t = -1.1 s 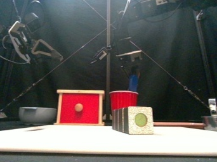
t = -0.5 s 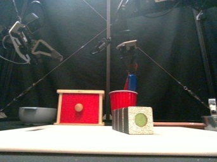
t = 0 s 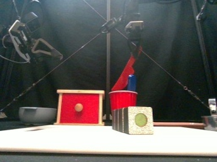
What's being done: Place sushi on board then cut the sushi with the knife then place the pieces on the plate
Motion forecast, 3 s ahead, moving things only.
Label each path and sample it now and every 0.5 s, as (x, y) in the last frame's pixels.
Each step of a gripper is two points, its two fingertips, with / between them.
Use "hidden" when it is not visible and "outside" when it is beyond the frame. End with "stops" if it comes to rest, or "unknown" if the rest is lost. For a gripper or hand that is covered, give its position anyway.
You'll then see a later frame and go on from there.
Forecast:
red plastic knife: (126, 72) (139, 50) (141, 35) (140, 47) (133, 59) (131, 71) (125, 80)
robot's left gripper: (57, 53)/(57, 53) (59, 45)/(59, 45) (60, 36)/(60, 35) (61, 29)/(61, 29) (71, 47)/(65, 31) (83, 63)/(79, 50) (88, 72)/(86, 59)
robot's right gripper: (135, 54)/(134, 54) (150, 33)/(150, 34) (163, 25)/(163, 28) (166, 38)/(164, 40) (161, 48)/(160, 51) (161, 57)/(159, 59) (155, 63)/(154, 66)

